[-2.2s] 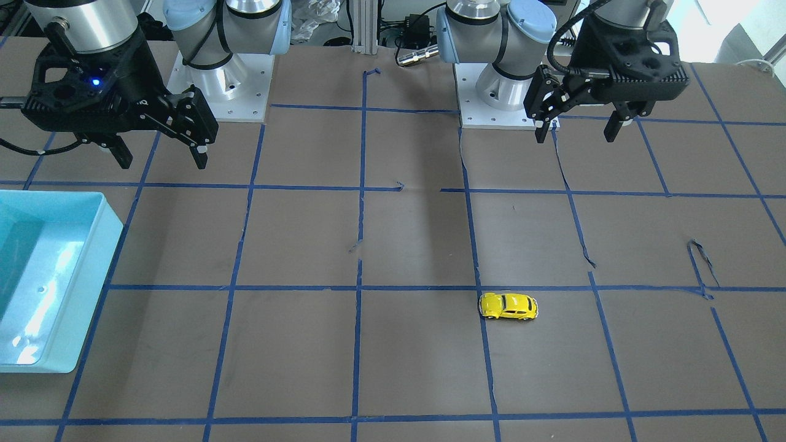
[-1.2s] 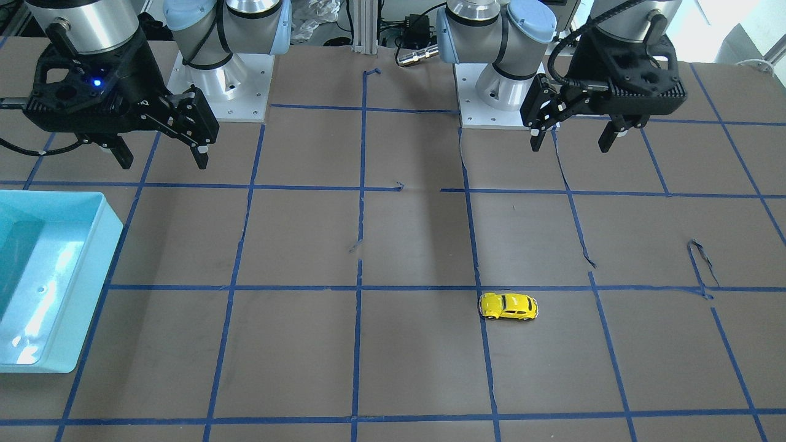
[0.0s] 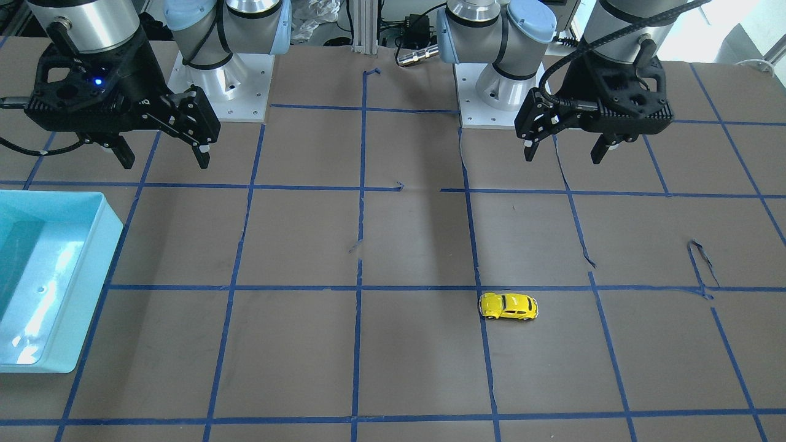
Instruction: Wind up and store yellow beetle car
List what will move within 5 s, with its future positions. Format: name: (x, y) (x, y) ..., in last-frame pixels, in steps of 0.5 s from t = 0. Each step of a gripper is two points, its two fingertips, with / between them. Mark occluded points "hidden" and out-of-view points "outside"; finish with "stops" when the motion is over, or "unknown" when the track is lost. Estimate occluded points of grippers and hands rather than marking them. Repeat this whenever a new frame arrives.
robot's left gripper: (590, 160)/(529, 157) (591, 160)/(530, 157) (591, 164)/(530, 160) (583, 194)/(522, 183) (555, 248)/(508, 216) (531, 299)/(509, 256) (518, 317)/(510, 273) (513, 324)/(507, 281) (520, 323)/(513, 283) (518, 323)/(509, 285) (513, 320)/(505, 286)

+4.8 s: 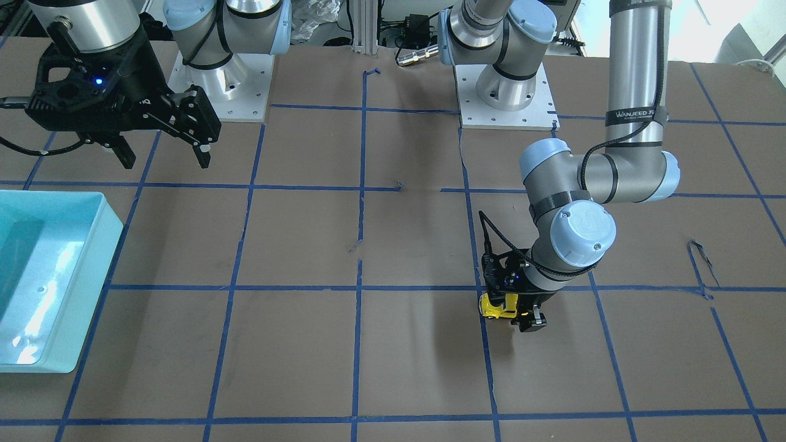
yellow toy beetle car: (508, 306) (508, 306) (511, 306) (523, 306) (543, 306) (563, 305) (583, 303) (536, 301) (484, 299) (410, 297) (307, 293)
robot's left gripper: (515, 322)/(506, 285) (510, 317)/(504, 288) (511, 313)/(507, 294) (526, 315)/(521, 295) (544, 315)/(539, 295) (567, 314)/(562, 295) (586, 312)/(580, 293) (594, 315)/(586, 290) (599, 320)/(586, 279) (590, 314)/(574, 273) (562, 282)/(533, 240)

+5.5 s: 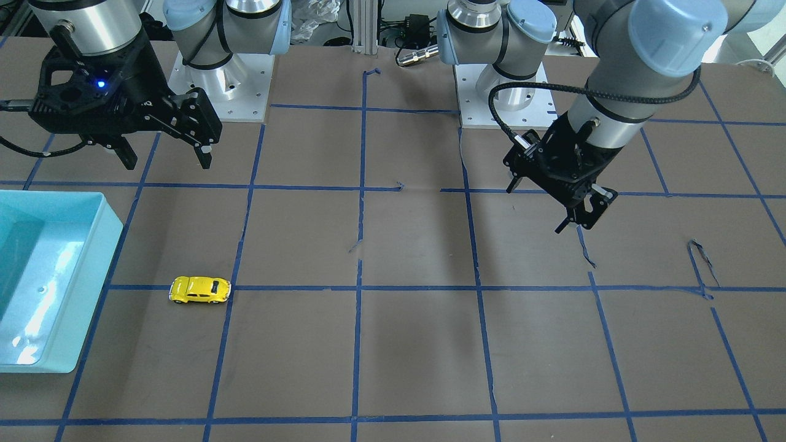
yellow toy beetle car: (199, 290) (199, 290) (199, 290) (199, 290) (199, 290) (199, 290) (199, 290) (193, 291) (142, 292) (63, 293) (47, 286)
robot's left gripper: (557, 228)/(512, 192) (564, 177)/(507, 155) (571, 162)/(512, 154) (582, 159)/(523, 160) stops
robot's right gripper: (205, 164)/(137, 164) (206, 165)/(137, 178) (208, 180)/(157, 212) (189, 218)/(156, 258) (187, 258)/(168, 301) (200, 267)/(188, 310) (204, 271)/(196, 307) (200, 279)/(196, 299) (161, 281)/(153, 304) (55, 281)/(40, 305) outside

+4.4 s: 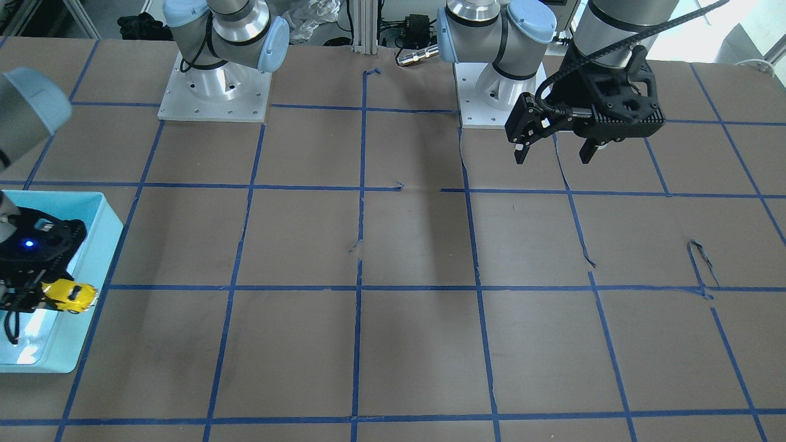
yellow toy beetle car: (65, 295) (49, 287) (33, 279) stops
robot's right gripper: (71, 283)/(57, 306) outside (16, 265)/(8, 286) (34, 269)/(26, 289) (20, 253)/(0, 295) outside (0, 167)/outside (112, 135)/(49, 176) (196, 138)/(128, 165) (221, 147)/(152, 157) (222, 152)/(155, 158)

